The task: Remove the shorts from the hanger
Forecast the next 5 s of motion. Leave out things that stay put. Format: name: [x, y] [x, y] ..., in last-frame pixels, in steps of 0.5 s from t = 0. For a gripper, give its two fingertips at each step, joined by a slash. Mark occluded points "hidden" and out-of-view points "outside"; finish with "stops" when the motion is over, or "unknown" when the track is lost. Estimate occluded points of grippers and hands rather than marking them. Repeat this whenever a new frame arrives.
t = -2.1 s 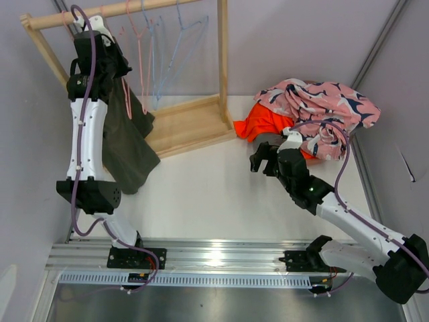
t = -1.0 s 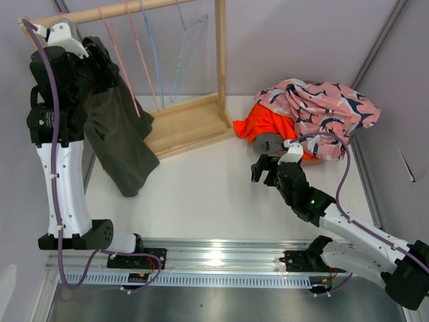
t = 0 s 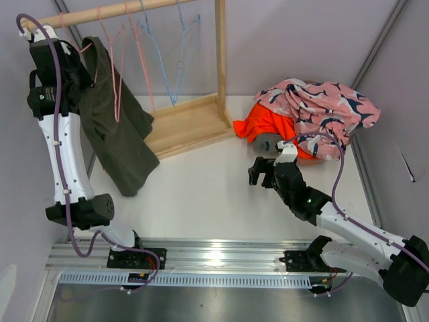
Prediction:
olive green shorts: [116, 118] [111, 121] [107, 109] [116, 127] [119, 127] [124, 128] [141, 156] [135, 156] [133, 154] [147, 182] [158, 172]
pink wire hanger: [90, 74] [81, 68] [73, 55] [87, 72] [90, 74] [91, 79] [105, 102] [101, 105] [93, 107] [111, 150] [104, 163]
robot's left gripper: [74, 80]/[85, 75] [84, 75]/[84, 75] [78, 63]/[78, 63] [92, 80]/[92, 80] [98, 83]/[98, 83] [99, 87]/[99, 87] [111, 111]/[111, 111] [109, 113]/[109, 113] [100, 113]/[100, 113] [73, 99]/[73, 99] [100, 100]/[100, 100]
robot's right gripper: [250, 169]/[272, 169] [250, 171]/[272, 170] [239, 172]/[261, 168] [147, 159]/[170, 142] [101, 166]/[125, 148] [131, 169]/[131, 169] [153, 206]/[153, 206] [148, 213]/[148, 213] [146, 211]/[146, 211] [179, 238]/[180, 237] [143, 179]/[143, 179]

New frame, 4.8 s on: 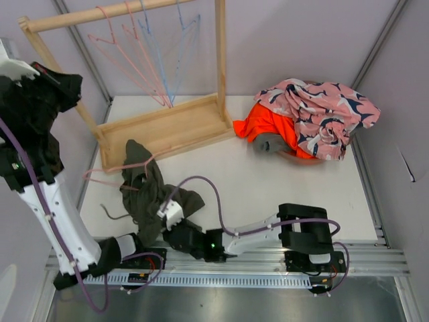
olive green shorts: [154, 196] [165, 132] [256, 82] [281, 93] [305, 105] [311, 109] stops
pink wire hanger: [127, 171] [64, 149] [138, 180] [139, 181] [139, 181] [139, 181] [139, 179] [139, 178] [144, 179] [182, 205] [214, 214]
robot's left gripper: [79, 76]/[79, 76] [117, 111]/[117, 111] [120, 120]/[122, 120] [121, 125]/[128, 123] [146, 160]/[158, 155] [159, 176]/[169, 173] [158, 176]/[165, 173] [157, 175]/[164, 172] [161, 173]/[165, 171] [209, 199]/[216, 200] [208, 257]/[219, 263]
robot's right gripper: [164, 224]/[164, 224] [161, 88]/[161, 88] [274, 19]/[274, 19] [350, 11]/[350, 11] [283, 110]/[304, 118] [279, 124]/[299, 130] [275, 134]/[295, 139] [275, 142]/[295, 146] [276, 144]/[296, 148] [286, 151]/[306, 155] [296, 155]/[316, 161]

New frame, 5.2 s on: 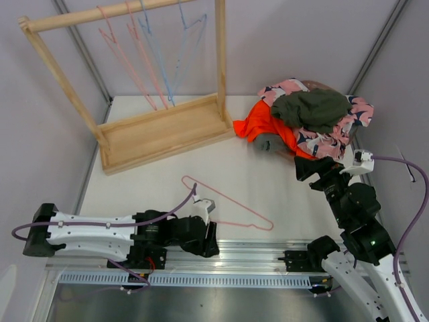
pink wire hanger: [223, 211] [223, 211] [223, 211] [224, 210] [237, 202] [231, 169] [225, 174] [234, 171] [243, 168] [254, 160] [251, 94]
robot's left gripper: [206, 247]/[218, 251] [199, 237]/[211, 238] [187, 239]/[199, 239] [200, 242]/[204, 242] [208, 230]/[208, 230] [207, 197]/[207, 197] [194, 199]/[194, 199] [193, 193]/[193, 193] [194, 196]/[194, 196] [174, 184]/[199, 200] [157, 181]/[182, 195]
robot's right gripper: [296, 156]/[316, 162] [299, 157]/[319, 163] [301, 158]/[321, 164] [299, 161]/[319, 167] [289, 161]/[309, 162] [224, 150]/[240, 137] [210, 147]/[231, 134] [215, 155]/[240, 144] [214, 147]/[214, 147] [236, 133]/[236, 133] [290, 36]/[290, 36]

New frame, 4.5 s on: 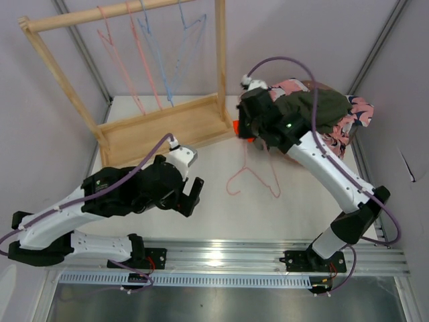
pink wire hanger: [255, 158] [251, 93] [247, 27] [267, 11] [259, 20] [250, 46] [271, 68] [272, 79] [252, 80] [244, 82] [248, 78]
robot's left gripper: [173, 184]/[197, 199] [158, 181]/[182, 195] [168, 157]/[193, 164] [177, 177]/[199, 186] [175, 184]/[195, 194] [190, 130]/[214, 136] [224, 101]/[240, 93] [216, 77]/[223, 67] [227, 95]/[237, 79] [228, 99]/[232, 80] [233, 90]/[227, 66]
robot's right gripper: [241, 128]/[241, 128] [291, 30]/[292, 30] outside outside [281, 7]/[281, 7] [269, 35]/[269, 35] [323, 58]/[323, 58] [291, 63]/[291, 64] [264, 62]/[265, 62] [252, 61]/[252, 61] [247, 66]/[247, 65]

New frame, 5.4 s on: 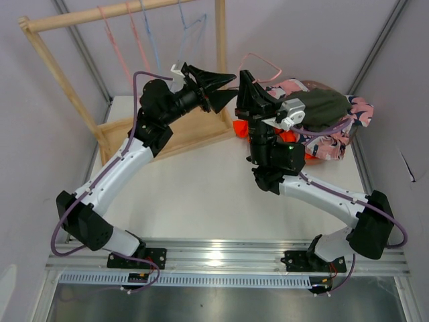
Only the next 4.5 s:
pink wire hanger: [248, 76] [255, 79] [250, 75] [230, 80] [208, 86] [187, 79] [173, 68] [164, 53] [170, 49] [174, 48]
robot's left gripper: [237, 90]/[234, 76] [243, 89]/[243, 84] [239, 85]/[239, 85] [200, 64]/[200, 64] [182, 77]/[182, 77] [157, 79]/[157, 79] [153, 71]/[153, 71] [158, 38]/[158, 38] [169, 27]/[169, 27] [173, 30]/[173, 30]
robot's right gripper: [243, 70]/[244, 70] [242, 77]/[243, 77] [206, 112]/[235, 93] [234, 138]/[257, 119] [243, 149]/[263, 133] [242, 156]/[260, 140] [248, 161]/[265, 146] [244, 166]/[261, 152] [248, 169]/[266, 156] [242, 170]/[261, 159]

